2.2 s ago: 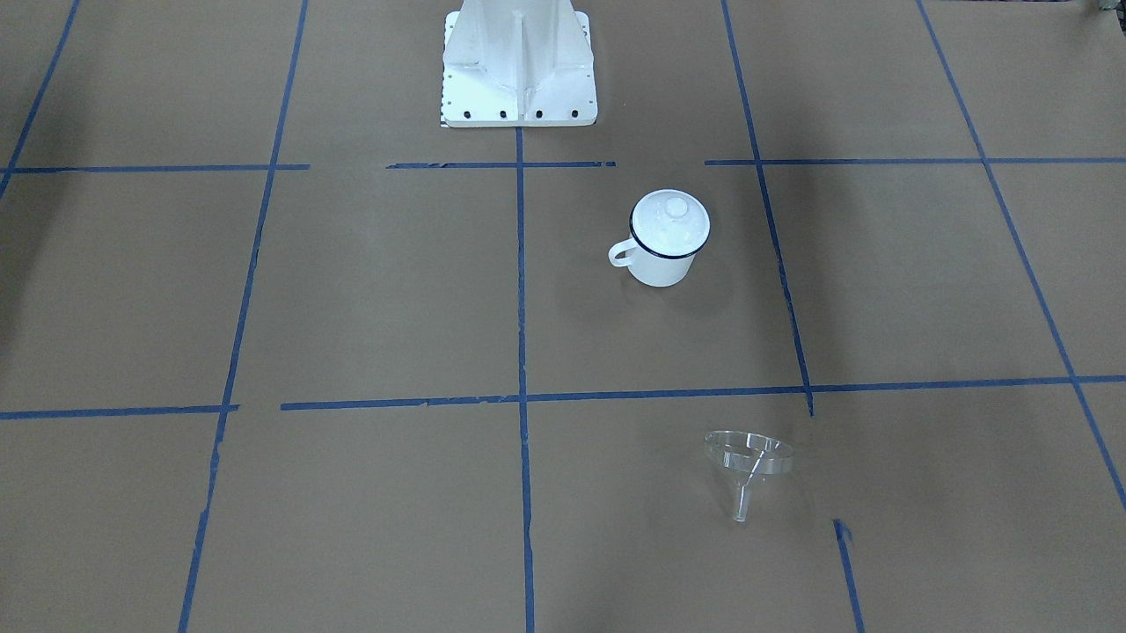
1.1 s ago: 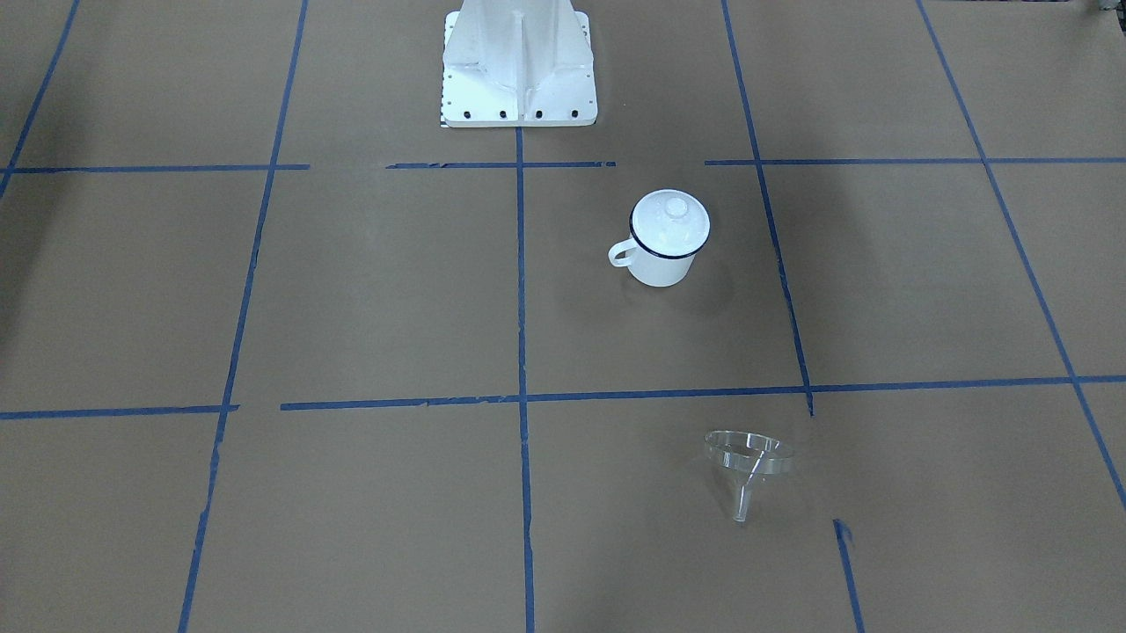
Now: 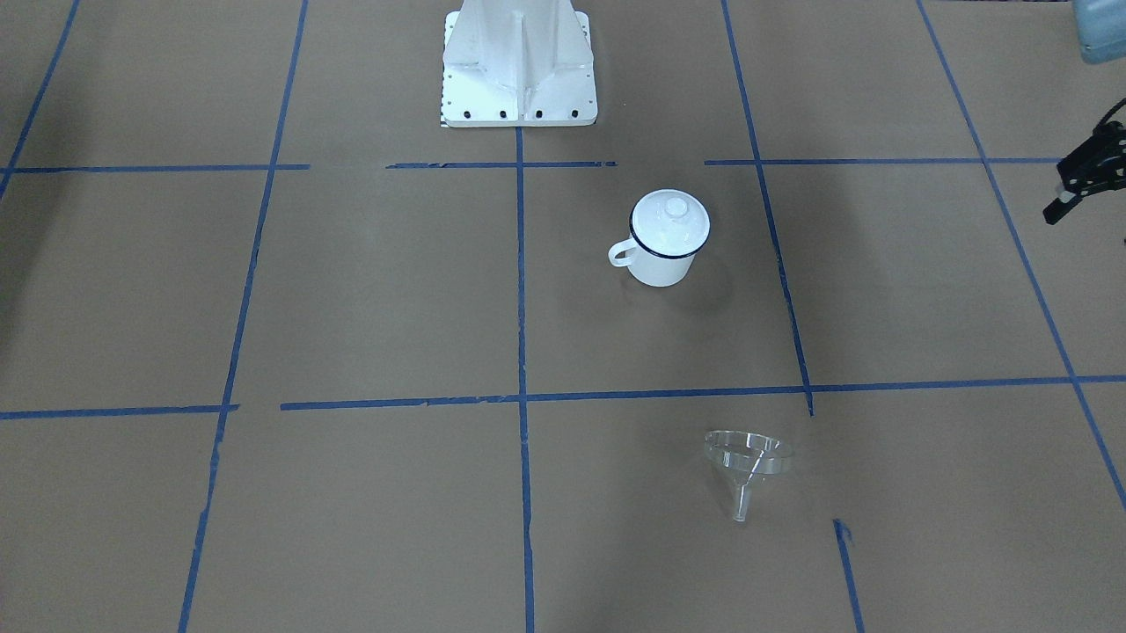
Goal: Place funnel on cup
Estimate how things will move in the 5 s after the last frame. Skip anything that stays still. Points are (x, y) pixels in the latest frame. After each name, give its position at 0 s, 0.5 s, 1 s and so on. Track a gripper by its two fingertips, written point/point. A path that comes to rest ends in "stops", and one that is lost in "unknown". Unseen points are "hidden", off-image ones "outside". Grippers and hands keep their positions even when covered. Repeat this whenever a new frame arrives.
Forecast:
white round lid: (670, 220) (670, 220) (670, 220) (670, 220) (670, 220) (674, 213) (677, 205) (700, 205) (735, 209) (745, 214) (742, 217)
robot's left gripper: (1078, 247)/(1004, 225) (849, 230)/(785, 223) (726, 219)/(665, 224) (702, 215)/(643, 223) (701, 212)/(643, 220) (683, 217)/(658, 221) (690, 205)/(667, 208) (746, 175)/(722, 176) (771, 191)/(749, 192) (759, 207)/(738, 208) (758, 208)/(737, 209)

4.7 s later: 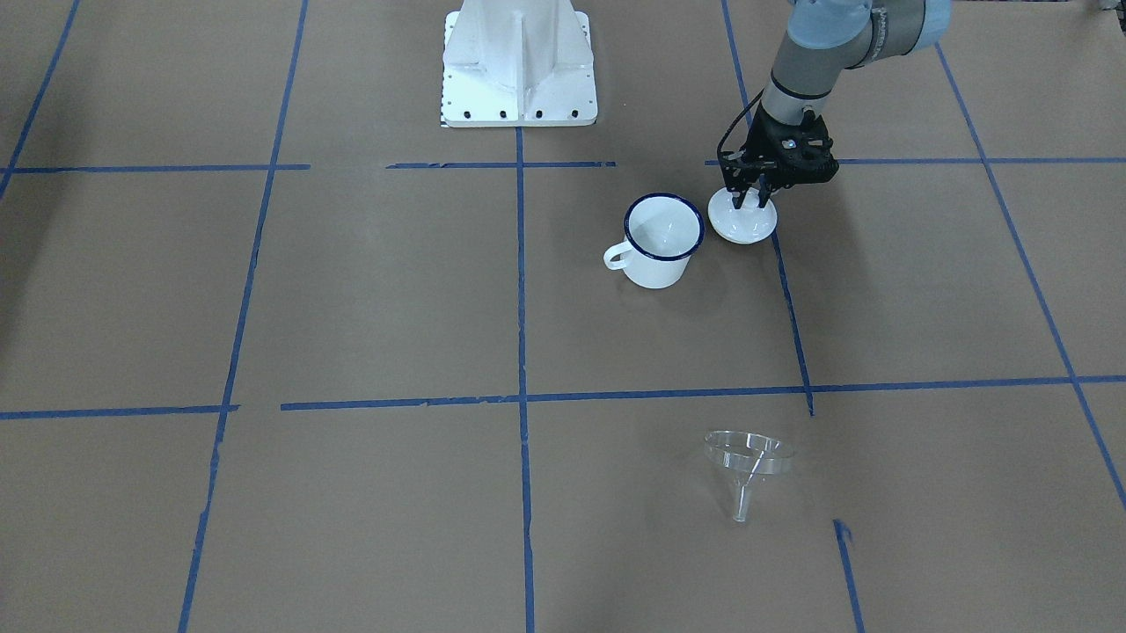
clear funnel: (746, 466) (746, 466) (746, 466) (746, 466) (746, 466) (746, 466) (746, 466) (746, 466) (733, 440) (716, 405) (720, 286)
robot's left gripper: (758, 208)/(737, 209) (758, 210)/(736, 211) (782, 208)/(726, 211) (813, 240)/(766, 254) (760, 343)/(745, 368) (749, 427)/(748, 459) (743, 440)/(742, 471) (740, 459)/(739, 469) (741, 462)/(741, 464) (715, 398)/(715, 399) (698, 259)/(697, 261)

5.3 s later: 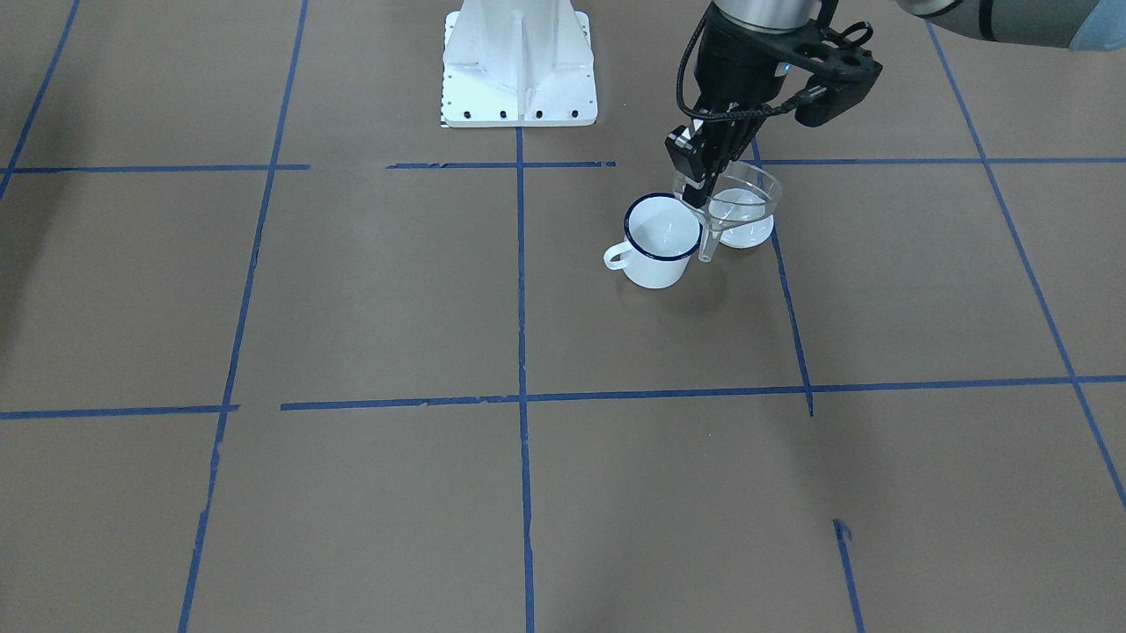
clear funnel: (725, 200) (702, 210) (679, 219) (671, 223) stops
robot's left gripper: (696, 209)/(693, 211) (666, 198)/(663, 199) (646, 227)/(643, 228) (641, 228)/(637, 230) (636, 226)/(631, 228) (652, 219)/(619, 230) (775, 233)/(709, 232) (1039, 239)/(965, 222) outside outside outside

